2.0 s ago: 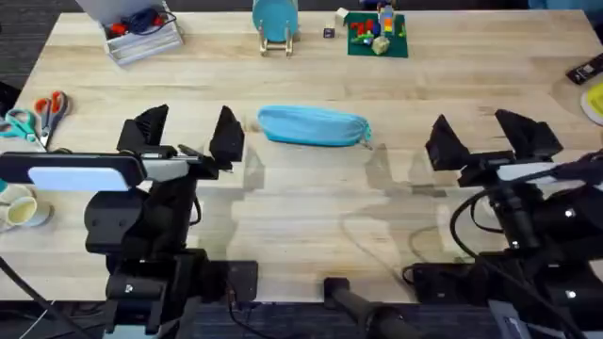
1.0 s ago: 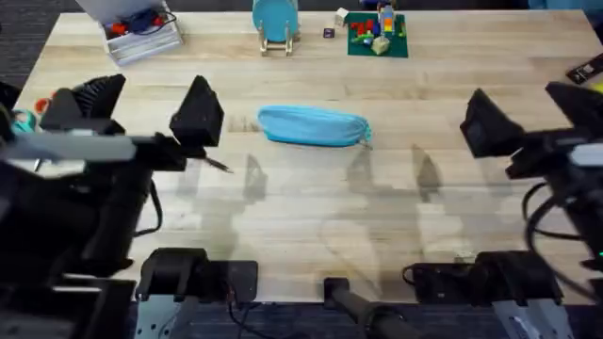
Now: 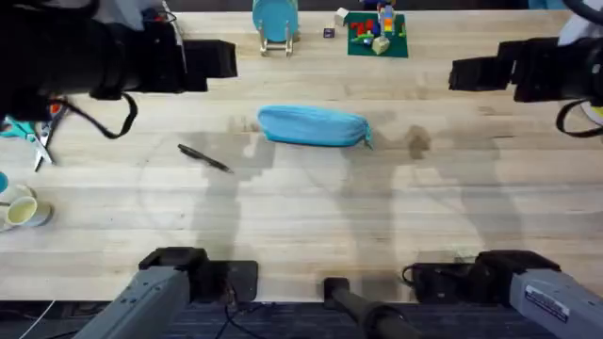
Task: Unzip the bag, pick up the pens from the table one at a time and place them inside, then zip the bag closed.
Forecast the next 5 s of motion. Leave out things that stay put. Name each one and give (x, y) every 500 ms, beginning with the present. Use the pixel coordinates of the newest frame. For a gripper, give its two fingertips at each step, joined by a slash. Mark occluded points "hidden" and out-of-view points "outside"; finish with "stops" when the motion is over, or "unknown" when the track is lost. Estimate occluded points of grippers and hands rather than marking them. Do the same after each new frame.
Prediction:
robot's left gripper: (161, 63)/(220, 62) (177, 83)/(230, 82) (195, 68)/(243, 88) (206, 55)/(240, 83) (228, 56)/(248, 89) (242, 69)/(255, 100) (252, 80)/(261, 110) (265, 94)/(271, 121) (265, 93)/(271, 121) (269, 106)/(269, 106) (269, 106)/(269, 106)
robot's right gripper: (457, 75)/(513, 73) (456, 76)/(511, 74) (456, 76)/(512, 74) (456, 76)/(512, 74) (456, 76)/(511, 74) (456, 77)/(511, 75) (456, 78)/(511, 75) (456, 78)/(512, 74) (455, 86)/(510, 82) stops

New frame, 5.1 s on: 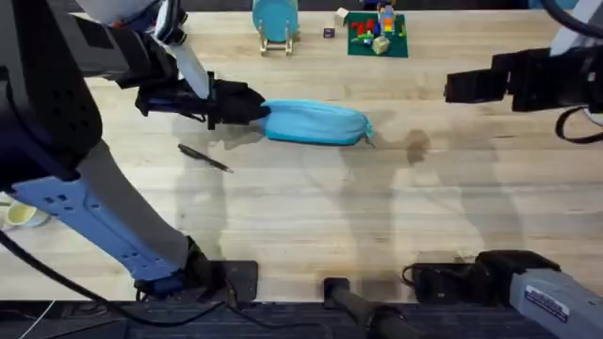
robot's right gripper: (451, 88)/(505, 83) (417, 100)/(457, 91) (399, 122)/(427, 108) (389, 132)/(410, 116) (385, 134)/(405, 119) (386, 132)/(405, 115) (386, 130)/(404, 110) (376, 136)/(393, 115) (370, 143)/(385, 124) (359, 140)/(374, 118) (355, 138)/(369, 116)

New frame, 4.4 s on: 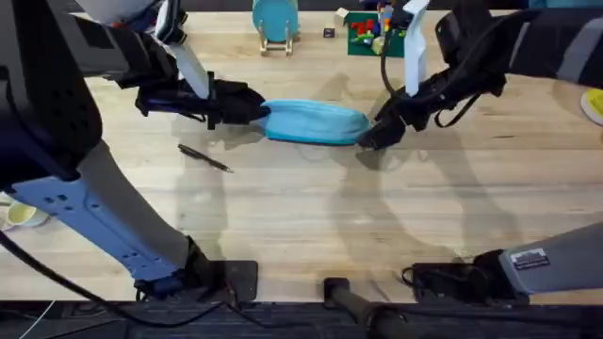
robot's right gripper: (360, 140)/(375, 118) (355, 138)/(369, 115) (357, 136)/(367, 123) (362, 129)/(362, 129) (363, 129)/(363, 129) (367, 125)/(367, 125) (368, 123)/(368, 123) (369, 113)/(369, 112) (367, 111)/(367, 111) (359, 111)/(359, 111) (354, 106)/(354, 106)

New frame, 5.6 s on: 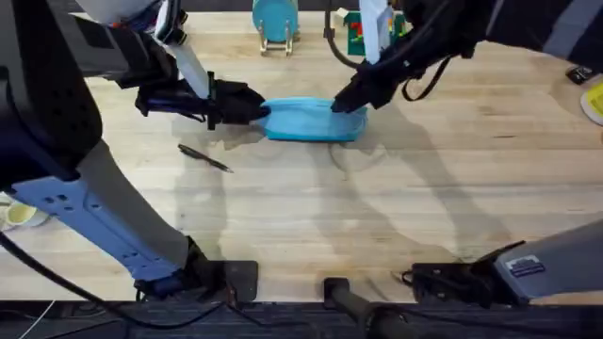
robot's right gripper: (333, 106)/(333, 106) (318, 105)/(318, 105) (306, 100)/(306, 100) (295, 94)/(295, 94) (298, 107)/(298, 107) (299, 101)/(299, 101) (296, 98)/(296, 98) (295, 100)/(295, 100) (293, 98)/(293, 98) (275, 96)/(275, 96) (267, 99)/(267, 99)

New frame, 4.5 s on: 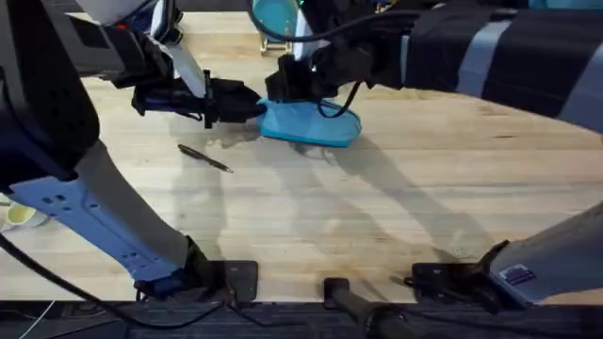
robot's left gripper: (266, 105)/(266, 105) (266, 105)/(266, 105) (266, 105)/(266, 105) (267, 105)/(267, 105) (267, 105)/(267, 105) (264, 93)/(270, 118) (264, 93)/(270, 120) (256, 81)/(264, 115) (236, 76)/(250, 121) (207, 73)/(240, 121) (204, 72)/(239, 122)
robot's right gripper: (275, 96)/(275, 96) (267, 99)/(267, 99) (265, 105)/(275, 104) (251, 118)/(291, 112) (246, 91)/(292, 84) (287, 80)/(333, 71) (297, 77)/(341, 60) (299, 77)/(343, 56) (312, 86)/(354, 58) (344, 106)/(369, 83) (364, 102)/(364, 102)

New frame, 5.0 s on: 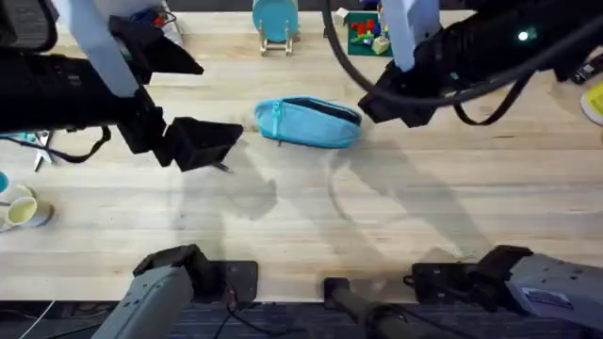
robot's right gripper: (364, 102)/(364, 102) (379, 101)/(379, 101) (370, 111)/(370, 111) (359, 116)/(359, 116) (347, 115)/(347, 115) (343, 120)/(343, 120) (341, 124)/(342, 118) (336, 138)/(345, 106) (335, 136)/(345, 105) (340, 96)/(358, 56) (369, 107)/(392, 61)

